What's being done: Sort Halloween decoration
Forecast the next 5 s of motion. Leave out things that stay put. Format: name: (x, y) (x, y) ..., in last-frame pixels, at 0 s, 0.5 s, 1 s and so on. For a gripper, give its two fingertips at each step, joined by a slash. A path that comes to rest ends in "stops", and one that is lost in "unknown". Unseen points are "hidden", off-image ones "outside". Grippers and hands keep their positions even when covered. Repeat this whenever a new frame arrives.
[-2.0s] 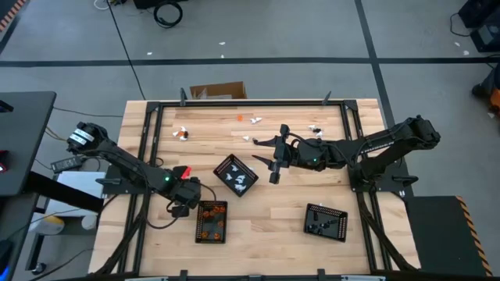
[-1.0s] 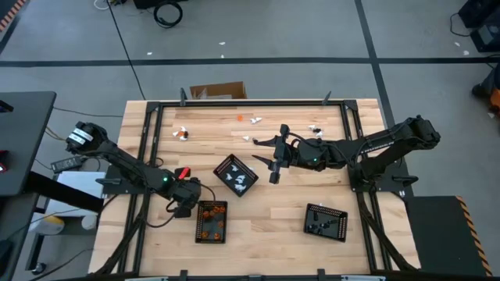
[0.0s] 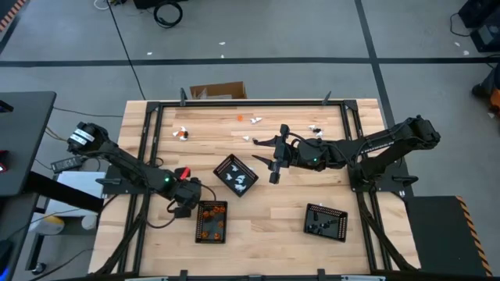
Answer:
robot's left gripper: (191, 193)/(191, 196) (189, 190)/(189, 193) (214, 171)/(214, 174) (235, 162)/(235, 168) (201, 165)/(202, 175) (195, 183)/(194, 191) (199, 184)/(197, 194) (199, 186)/(199, 194) (198, 188)/(198, 192) (194, 187)/(194, 189) (217, 172)/(217, 175)

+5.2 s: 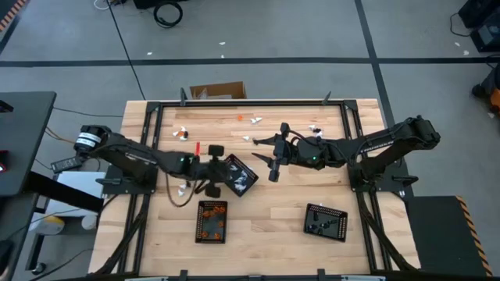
robot's left gripper: (230, 168)/(229, 171) (212, 162)/(211, 173) (179, 180)/(182, 189) (180, 181)/(184, 189) (180, 182)/(184, 190) (182, 184)/(183, 186) (186, 183)/(186, 183) (204, 171)/(204, 171) (202, 162)/(206, 168) (205, 163)/(209, 172) (205, 166)/(208, 172)

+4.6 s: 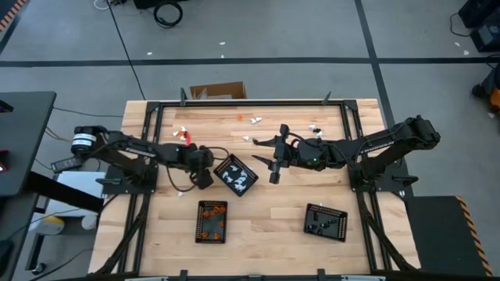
robot's left gripper: (205, 164)/(209, 172) (205, 167)/(207, 172) (205, 169)/(206, 170) (206, 161)/(206, 162) (211, 154)/(212, 156) (209, 159)/(209, 162) stops
robot's right gripper: (252, 155)/(255, 143) (252, 155)/(255, 144) (252, 155)/(255, 144) (252, 155)/(255, 144) (257, 137)/(262, 129) (251, 142)/(256, 135) (256, 146)/(259, 142) (258, 143)/(258, 143) (284, 172)/(284, 172) (328, 215)/(329, 212) (331, 215)/(336, 209)

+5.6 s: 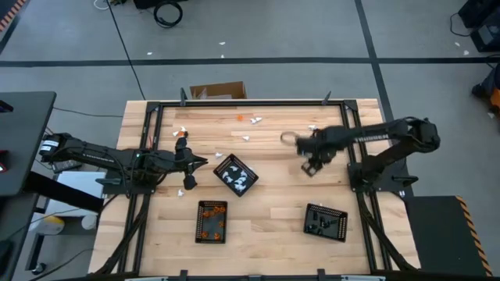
white ghost figure: hidden (320, 134) (320, 134) hidden hidden (314, 133) (314, 132) (321, 136) (320, 146) (323, 158) (323, 158)
white ghost figure: (312, 127) hidden hidden hidden hidden hidden hidden hidden (327, 133) (331, 132) (331, 132)
robot's right gripper: (316, 166)/(322, 161) (314, 138)/(322, 132) (314, 138)/(322, 133) (315, 137)/(317, 135) (309, 133)/(309, 133) (305, 130)/(309, 127) (306, 130)/(313, 125) (308, 131)/(312, 128) (295, 141)/(295, 141) (301, 140)/(305, 136) (300, 140)/(308, 134)

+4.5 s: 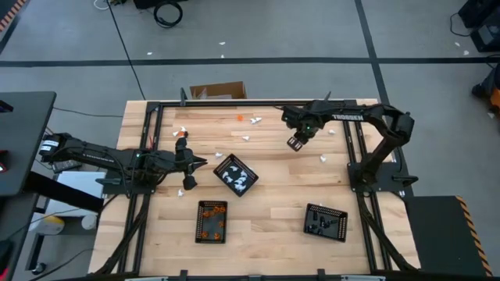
robot's right gripper: (301, 140)/(305, 136) (300, 140)/(308, 134) (302, 139)/(305, 137) (295, 140)/(296, 139) (283, 157)/(284, 156) (307, 207)/(308, 205) (321, 214)/(325, 206) (318, 174)/(323, 167) (318, 163)/(326, 156) (321, 162)/(324, 159) (314, 159)/(316, 157)

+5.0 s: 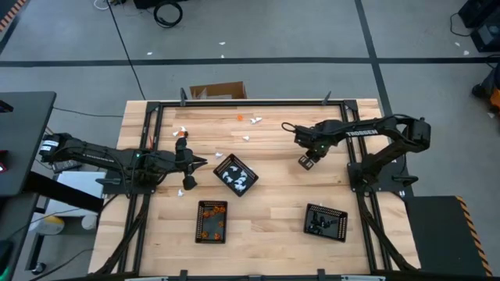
white ghost figure: (259, 119) (259, 119) (259, 119) hidden hidden hidden hidden hidden hidden (229, 171) (230, 170)
robot's right gripper: (312, 159)/(315, 157) (254, 172)/(255, 170) (240, 170)/(242, 161) (250, 126)/(255, 119) (251, 123)/(257, 116) (256, 127)/(262, 120) (260, 125)/(261, 123) (261, 135)/(262, 133) (240, 164)/(240, 161) (244, 169)/(244, 161) (243, 144)/(247, 137)

